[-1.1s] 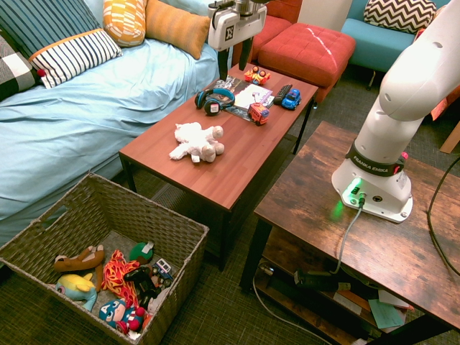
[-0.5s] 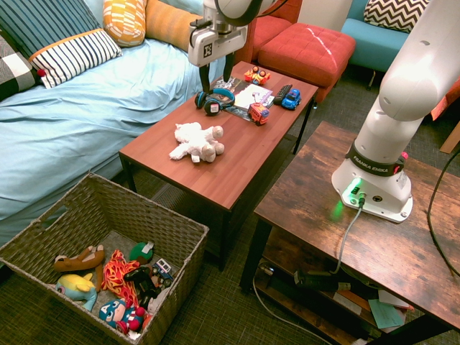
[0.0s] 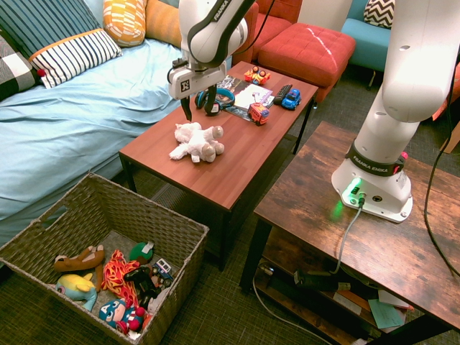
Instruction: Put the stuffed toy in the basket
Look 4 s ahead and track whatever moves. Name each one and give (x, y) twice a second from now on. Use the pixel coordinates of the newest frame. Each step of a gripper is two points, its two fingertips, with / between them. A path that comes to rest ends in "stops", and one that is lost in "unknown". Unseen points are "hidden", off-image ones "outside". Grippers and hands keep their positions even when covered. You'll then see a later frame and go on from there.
white plush animal: (197, 142) (197, 142) (197, 142) (196, 142) (186, 138) (164, 146) (140, 189) (127, 218) (125, 218)
robot gripper: (189, 121)/(208, 111) (185, 138)/(205, 127) (185, 143)/(204, 133) (186, 143)/(201, 135) (178, 137)/(188, 131) (154, 144)/(163, 138) (127, 189)/(135, 182) (115, 219)/(123, 211) (108, 218)/(126, 204)

